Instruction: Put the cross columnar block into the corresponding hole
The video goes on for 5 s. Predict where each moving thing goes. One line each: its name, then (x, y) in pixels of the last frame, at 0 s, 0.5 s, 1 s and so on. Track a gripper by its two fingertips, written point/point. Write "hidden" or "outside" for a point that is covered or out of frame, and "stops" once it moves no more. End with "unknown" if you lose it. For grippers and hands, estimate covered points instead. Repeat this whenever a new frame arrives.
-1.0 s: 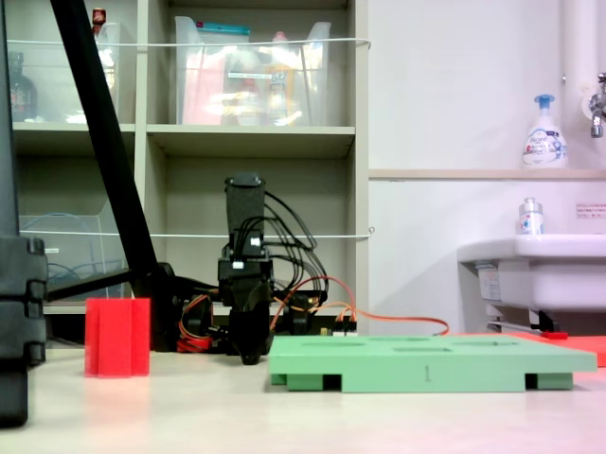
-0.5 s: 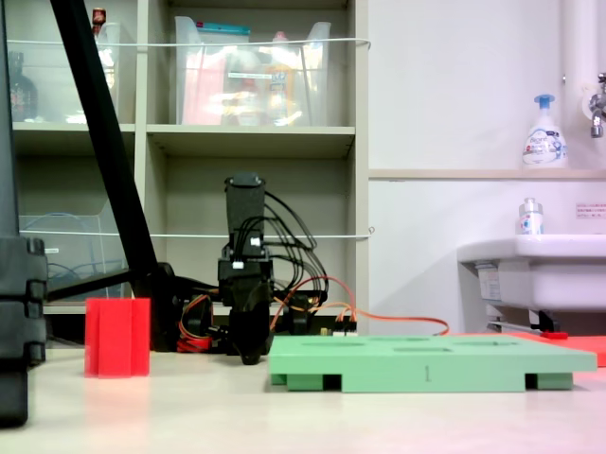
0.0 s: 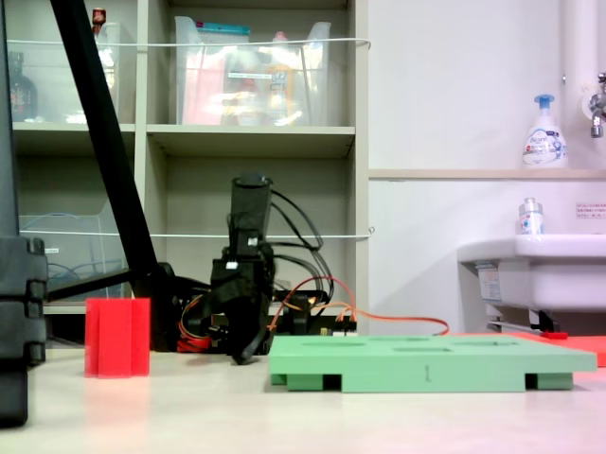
red cross-shaped block: (117, 338) (117, 338) (117, 338) (117, 338) (125, 332) (138, 322) (151, 312) (231, 281) (375, 264) (436, 292) (465, 296)
gripper: (248, 405)/(257, 375) (215, 381)/(219, 369) (202, 275)/(218, 266) (188, 282)/(201, 290) (186, 297)/(195, 317) (188, 313)/(193, 331) (191, 305)/(197, 321) (220, 270)/(257, 270) (324, 256)/(390, 251) (372, 281)/(435, 279) (399, 291)/(460, 286)

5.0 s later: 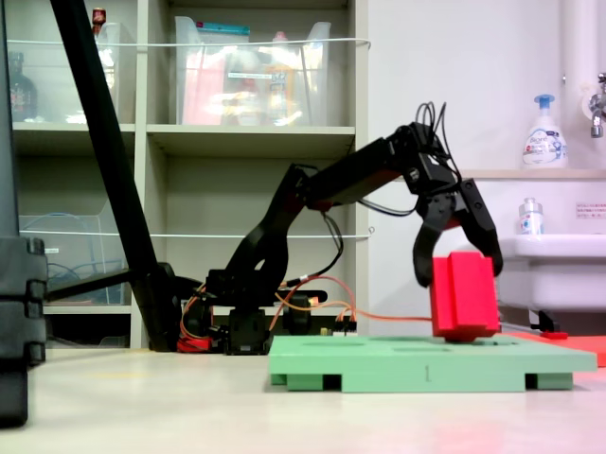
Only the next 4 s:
red cross-shaped block: (465, 296) (481, 305) (485, 322) (487, 335) stops
gripper: (399, 291)/(460, 286) (419, 303)/(478, 297) (425, 318)/(483, 312) (429, 335)/(491, 326) (388, 285)/(487, 269) (284, 160)/(330, 99) (243, 293)/(252, 241) (249, 403)/(256, 370) (250, 404)/(256, 375)

